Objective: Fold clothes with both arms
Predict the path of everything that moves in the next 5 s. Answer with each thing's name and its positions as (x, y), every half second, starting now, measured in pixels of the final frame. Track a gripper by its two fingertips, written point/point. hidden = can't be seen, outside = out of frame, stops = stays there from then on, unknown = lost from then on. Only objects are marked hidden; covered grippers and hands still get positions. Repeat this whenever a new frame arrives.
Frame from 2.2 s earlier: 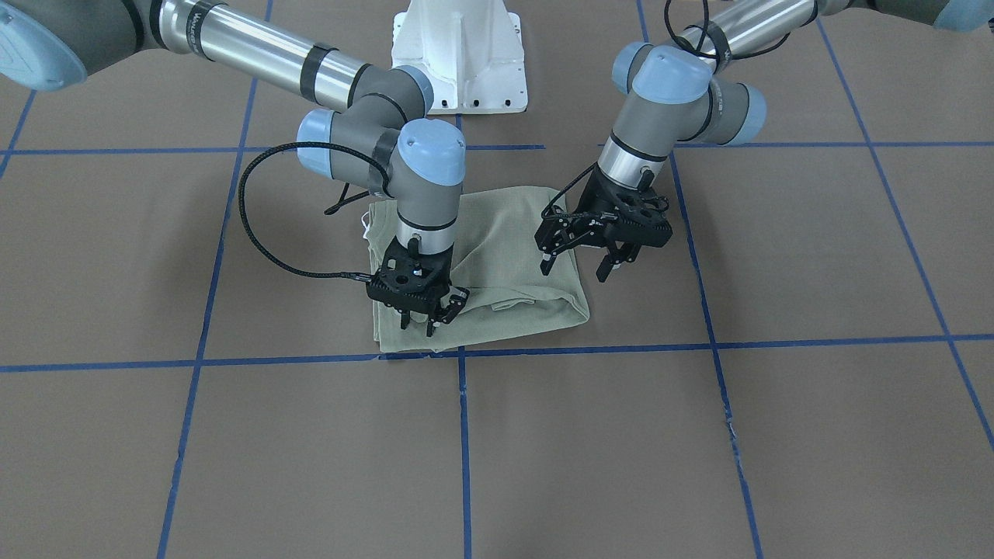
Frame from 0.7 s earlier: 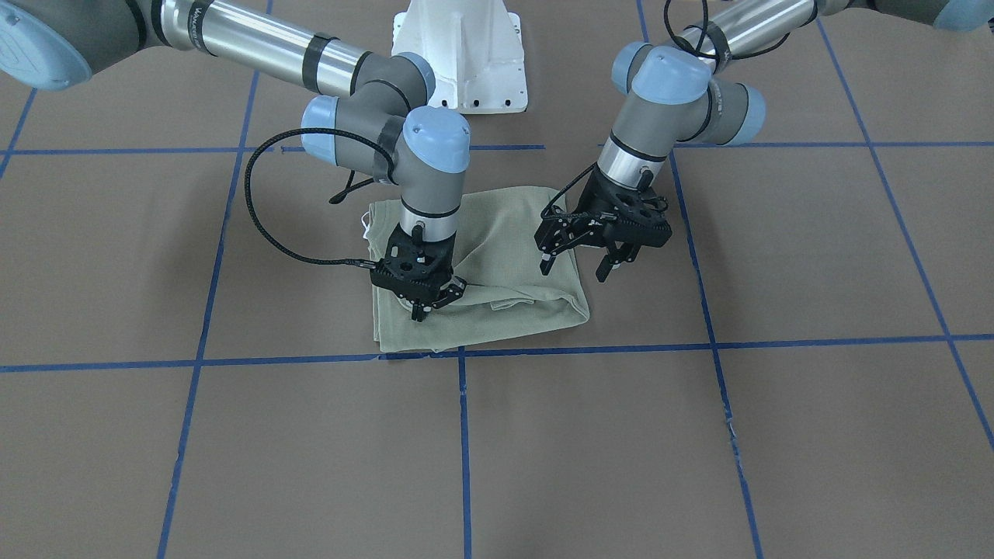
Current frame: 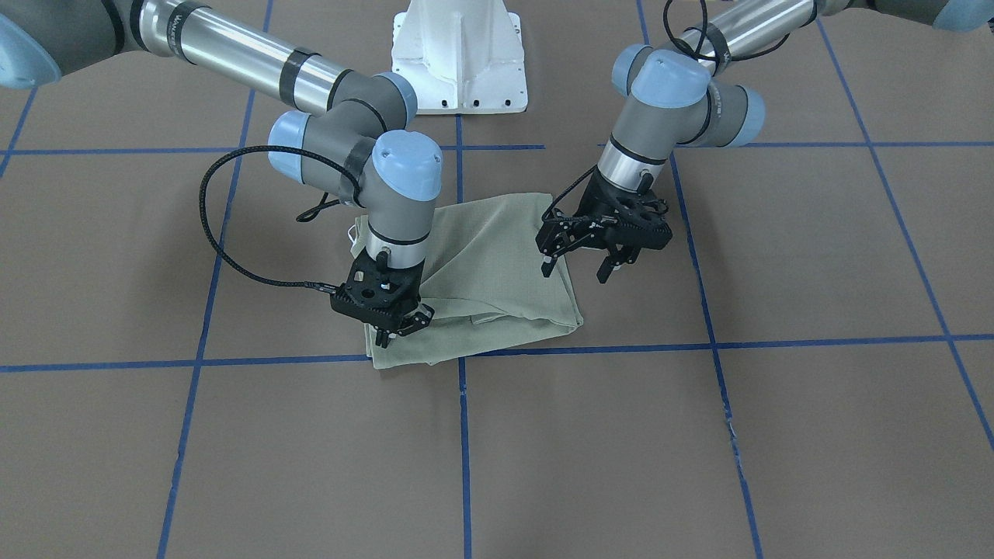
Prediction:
robot's left gripper: (597, 281)/(546, 275) (595, 283)/(545, 281) (577, 296)/(536, 300) (554, 306)/(548, 307) (576, 319)/(574, 319) (609, 322)/(587, 321) (768, 282)/(703, 269) outside/(929, 212) outside outside outside
robot's right gripper: (384, 344)/(382, 343) (399, 351)/(360, 342) (388, 339)/(325, 331) (385, 338)/(321, 330) (378, 338)/(315, 330) (342, 345)/(276, 341) (164, 318)/(78, 327) outside outside outside outside

